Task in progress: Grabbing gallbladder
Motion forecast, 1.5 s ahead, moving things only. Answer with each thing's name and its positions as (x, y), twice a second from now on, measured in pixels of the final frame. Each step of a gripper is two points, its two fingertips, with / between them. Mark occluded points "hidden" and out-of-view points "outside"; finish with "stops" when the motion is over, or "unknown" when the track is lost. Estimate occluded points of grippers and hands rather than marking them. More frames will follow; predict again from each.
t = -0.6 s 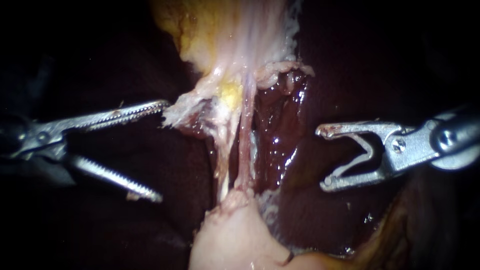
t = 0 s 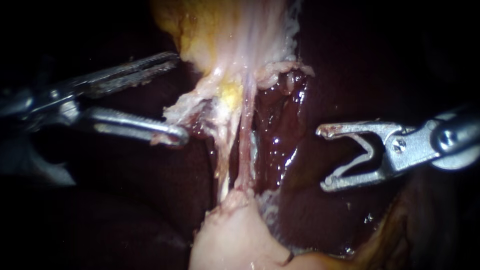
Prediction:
yellow-pink gallbladder: (227, 49) (232, 48) (225, 48) (212, 43)
left gripper: (177, 57)/(186, 137) (199, 75)/(214, 105) (194, 81)/(200, 89) (167, 62)/(170, 66)

